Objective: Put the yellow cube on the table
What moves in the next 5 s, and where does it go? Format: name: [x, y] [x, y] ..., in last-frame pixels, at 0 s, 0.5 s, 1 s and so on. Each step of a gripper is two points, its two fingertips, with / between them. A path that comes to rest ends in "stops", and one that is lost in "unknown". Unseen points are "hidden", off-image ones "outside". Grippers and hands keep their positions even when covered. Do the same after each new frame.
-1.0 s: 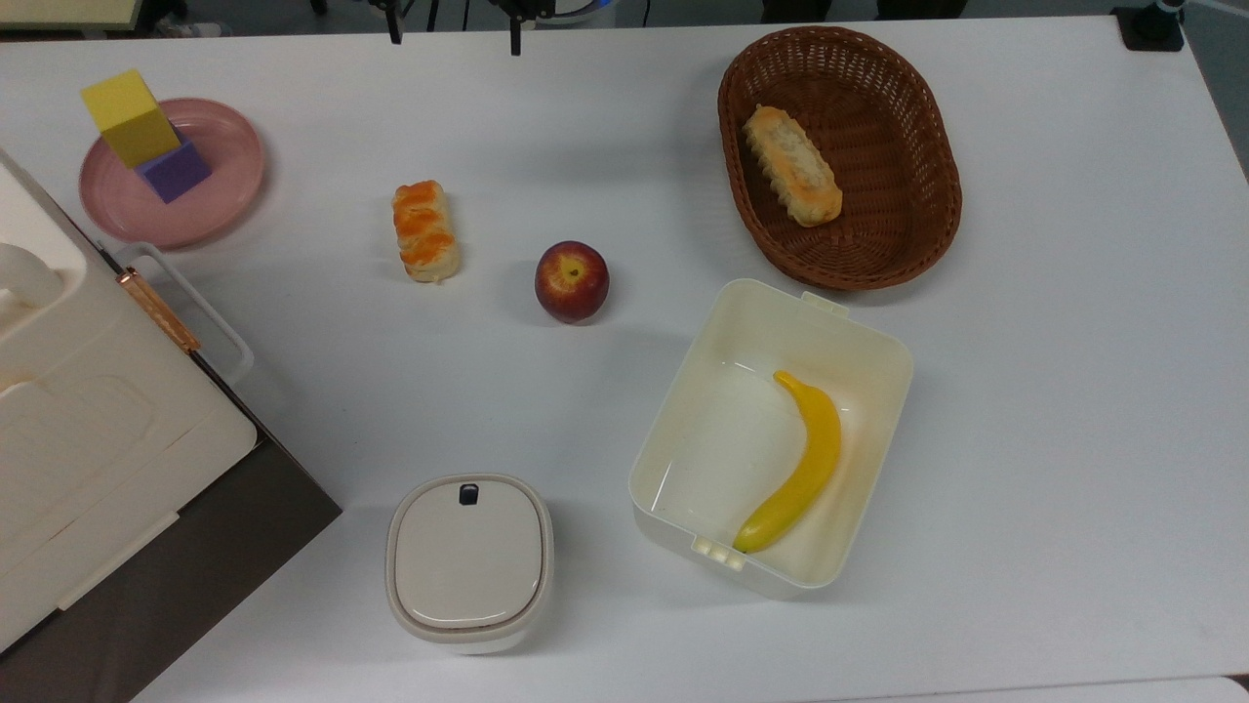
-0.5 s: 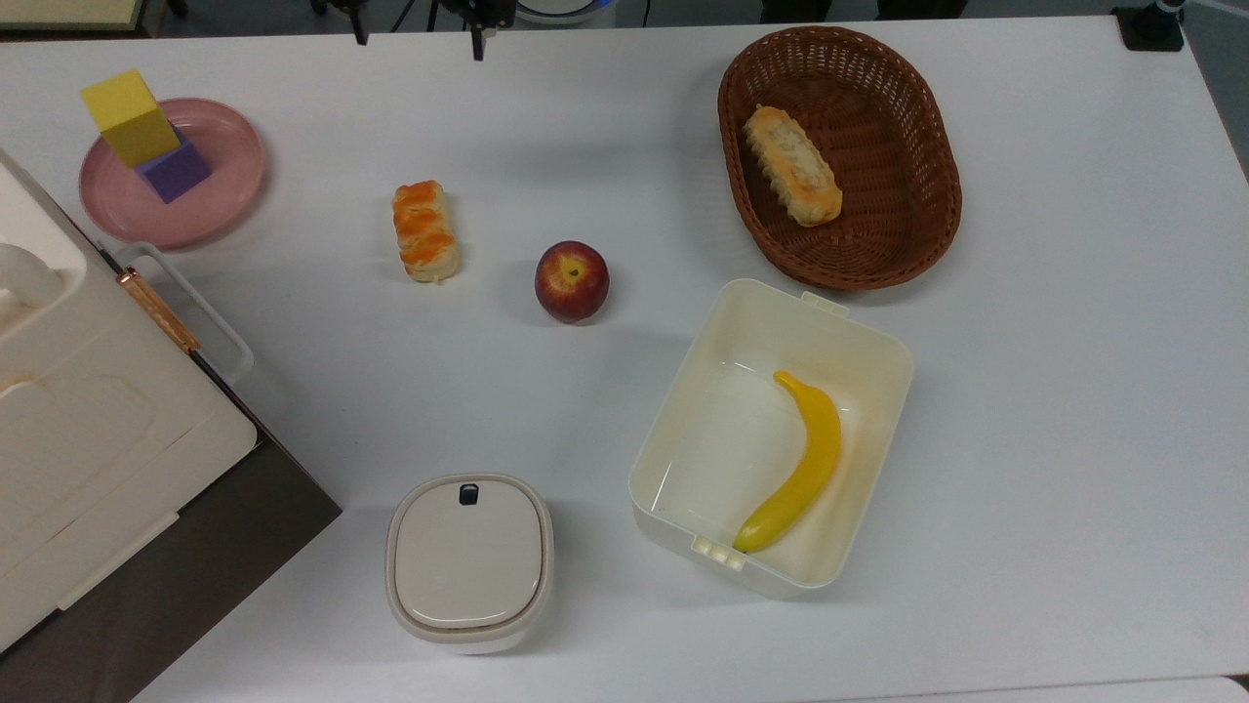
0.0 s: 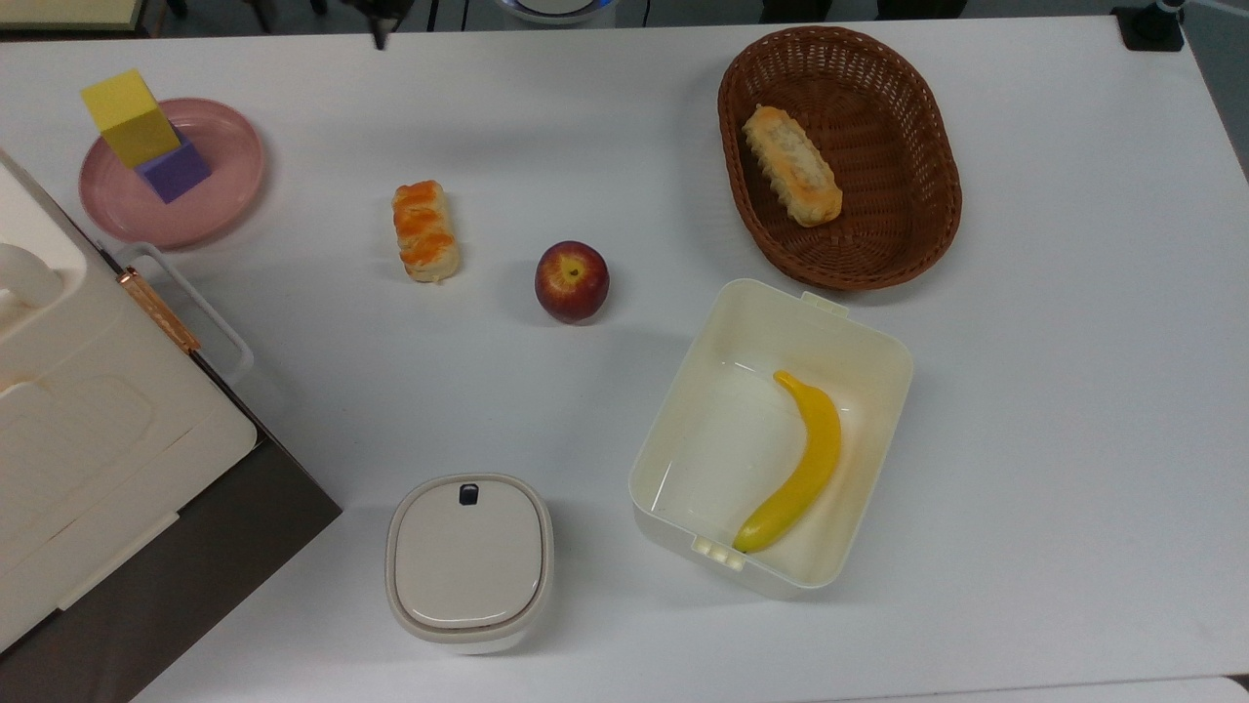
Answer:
yellow cube: [129, 117] [129, 117] [129, 117] [129, 117] [129, 117] [129, 117] [126, 114] [152, 139] [242, 196] [341, 273] [388, 320]
gripper: [288, 30]/[391, 45] outside [68, 8]/[167, 8] [87, 41]/[183, 37] [83, 71]/[176, 49] [79, 104]/[164, 75] [116, 134]/[167, 114] [98, 130]/[154, 117] [215, 194]/[275, 190] [280, 217]/[376, 219] [373, 190]/[474, 200]

